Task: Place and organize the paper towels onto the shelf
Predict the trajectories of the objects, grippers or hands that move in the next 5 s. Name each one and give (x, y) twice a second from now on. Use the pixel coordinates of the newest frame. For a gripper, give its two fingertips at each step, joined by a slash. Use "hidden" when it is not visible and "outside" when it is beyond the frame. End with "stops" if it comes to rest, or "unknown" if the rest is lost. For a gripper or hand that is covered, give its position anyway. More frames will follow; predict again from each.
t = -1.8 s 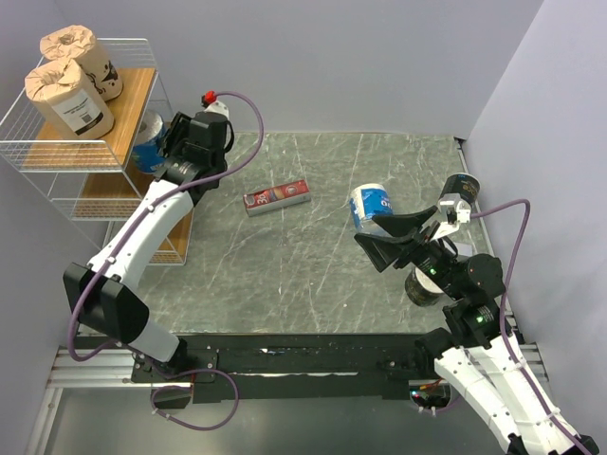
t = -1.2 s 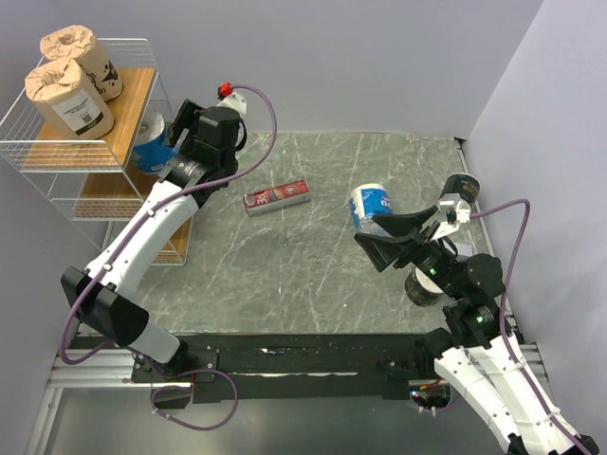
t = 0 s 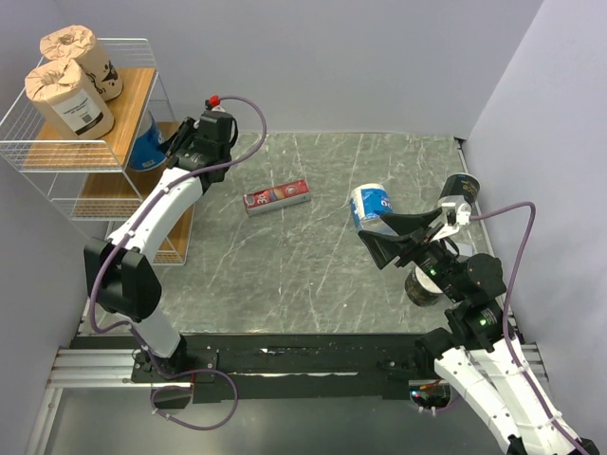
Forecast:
blue-wrapped paper roll: (372, 209) (372, 209) (372, 209) (372, 209) (372, 209) (372, 209) (371, 209) (363, 208) (339, 223) (320, 259) (314, 265)
robot's left gripper: (161, 148)/(166, 151) (155, 136)/(161, 140) (240, 133)/(265, 149) (246, 159)/(280, 176) (247, 163)/(281, 180) (246, 161)/(280, 177) (246, 161)/(281, 177) (245, 162)/(280, 177) (234, 159)/(271, 172) (231, 160)/(268, 171) (250, 189)/(282, 204)
robot's right gripper: (360, 229)/(381, 213) (358, 218)/(382, 207) (364, 206)/(390, 208) (374, 210)/(390, 229) (371, 209)/(381, 230) (368, 210)/(378, 229) (365, 204)/(375, 219) (360, 198)/(369, 203) (325, 227)/(335, 221) (301, 278)/(310, 261) (310, 246)/(329, 224)

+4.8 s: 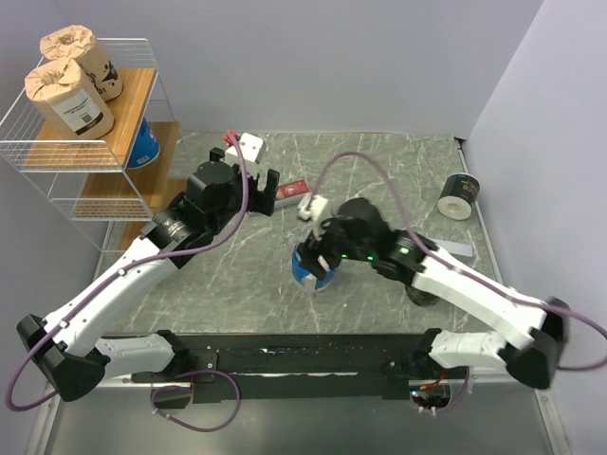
blue-wrapped paper roll: (314, 265) (316, 263) (319, 262) (320, 260) (320, 260) (323, 256) (323, 256) (324, 254) stops
robot's left gripper: (242, 173)/(277, 187) (264, 248)/(289, 260) (280, 266)/(302, 273) (280, 266)/(303, 273) (281, 272)/(298, 277) (286, 267)/(304, 272) (281, 271)/(300, 274) (280, 260)/(301, 263) (282, 261)/(302, 263) (276, 266)/(298, 267) (293, 214)/(321, 228)
robot's right gripper: (299, 263)/(314, 239) (343, 239)/(367, 226) (348, 239)/(372, 226) (350, 237)/(374, 225) (350, 237)/(375, 224) (352, 237)/(376, 223) (352, 236)/(376, 223) (335, 258)/(359, 244) (325, 266)/(346, 251) (319, 264)/(340, 252) (341, 247)/(367, 234)

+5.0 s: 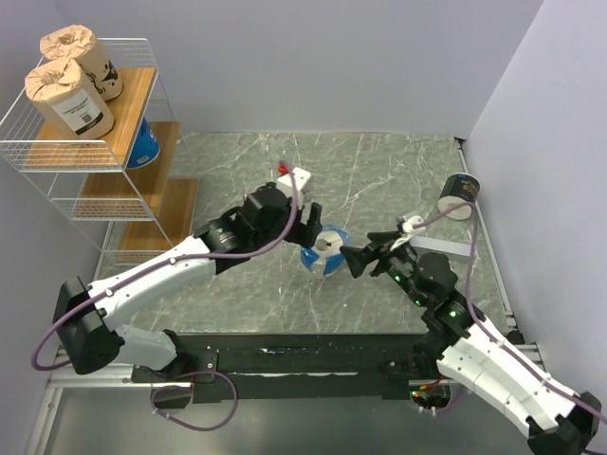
blue-wrapped paper roll: (324, 250) (324, 251) (324, 251) (324, 251) (320, 249) (286, 208) (208, 157) (176, 152) (163, 154) (154, 157) (150, 159)
robot's left gripper: (293, 214)/(321, 228) (322, 238)/(343, 260) (322, 244)/(341, 265) (323, 246)/(338, 263) (321, 249)/(332, 261) (293, 219)/(305, 229) (213, 159)/(229, 164) (189, 156)/(206, 161) (171, 157)/(194, 163) (156, 148)/(184, 154) (148, 145)/(175, 151)
robot's right gripper: (341, 246)/(367, 234) (368, 245)/(396, 237) (375, 244)/(404, 238) stops

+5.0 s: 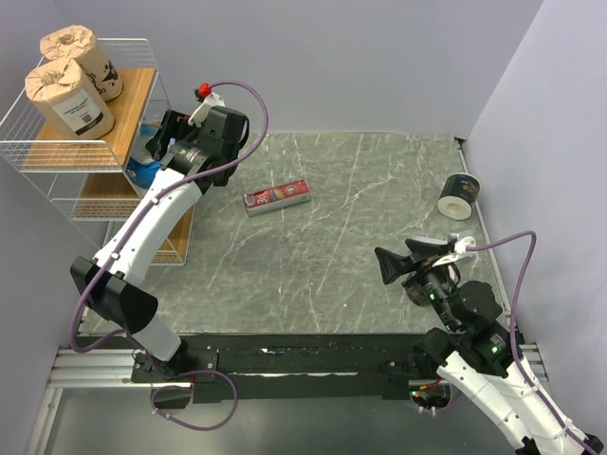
blue-wrapped paper roll: (150, 159) (150, 159) (150, 159) (150, 159) (149, 159) (141, 162) (134, 164) (125, 166) (119, 168) stops
robot's left gripper: (148, 146)/(175, 152) (155, 137)/(184, 144) (153, 132)/(180, 140) (155, 132)/(182, 139) (158, 126)/(186, 132) (158, 117)/(194, 122) (152, 119)/(193, 121) (159, 124)/(201, 127) (158, 125)/(202, 126) (158, 129)/(202, 130) (158, 126)/(207, 129)
robot's right gripper: (376, 247)/(405, 239) (377, 247)/(406, 239) (376, 245)/(405, 238) (309, 206)/(320, 204) (233, 161)/(239, 162) (178, 156)/(184, 158) (155, 169)/(162, 171) (150, 173)/(158, 175) (142, 177)/(151, 179) (140, 173)/(149, 174) (206, 154)/(217, 153)

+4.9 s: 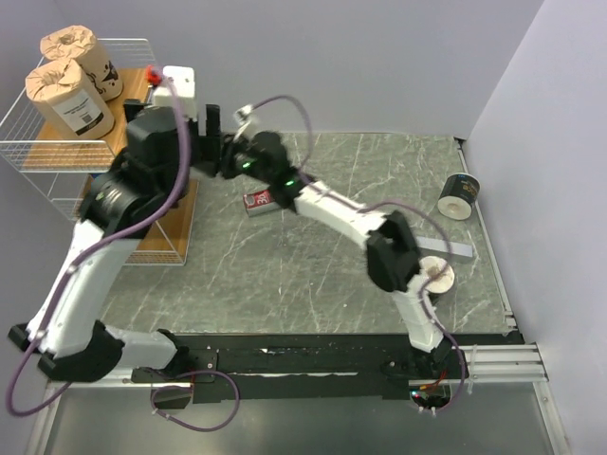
black-wrapped paper roll: (429, 282) (429, 282) (429, 282) (429, 282) (427, 281) (408, 276) (332, 250) (315, 252) stops
robot's left gripper: (159, 126)/(207, 129) (192, 139)/(234, 149) (259, 184)/(290, 199) (250, 191)/(283, 206) (251, 192)/(284, 207) (247, 191)/(281, 206) (225, 186)/(263, 196) (227, 185)/(264, 195) (276, 193)/(308, 210) (305, 222)/(331, 241) (319, 238)/(342, 254)
robot's right gripper: (190, 162)/(202, 161) (340, 134)/(370, 133) (409, 222)/(442, 223) (401, 257)/(425, 262) (412, 265)/(436, 275) (402, 267)/(413, 270) (319, 245)/(329, 243) (291, 245)/(314, 239) (365, 230)/(390, 234) (388, 239)/(414, 244) (398, 237)/(423, 244)

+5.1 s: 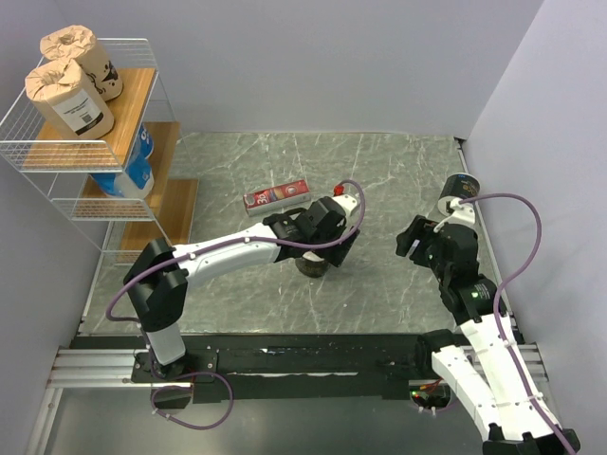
black-wrapped paper roll: (314, 252) (314, 252) (307, 250) (259, 216) hidden (200, 185) (187, 182) (184, 184) (183, 185) (172, 185) (168, 185)
robot's left gripper: (319, 239)/(343, 255) (316, 244)/(338, 258) (314, 246)/(325, 252) (265, 211)/(276, 214) (222, 184)/(233, 187) (209, 179)/(218, 182) (189, 174)/(200, 178) (182, 169)/(199, 174) (206, 172)/(213, 175) (186, 186)/(192, 188) (203, 185)/(212, 188)
robot's right gripper: (399, 236)/(425, 243) (400, 237)/(425, 245) (401, 237)/(427, 244) (401, 236)/(427, 244) (393, 238)/(418, 244) (393, 239)/(417, 244) (392, 238)/(416, 243) (391, 238)/(416, 243) (390, 239)/(414, 243) (388, 240)/(413, 243) (387, 233)/(411, 236)

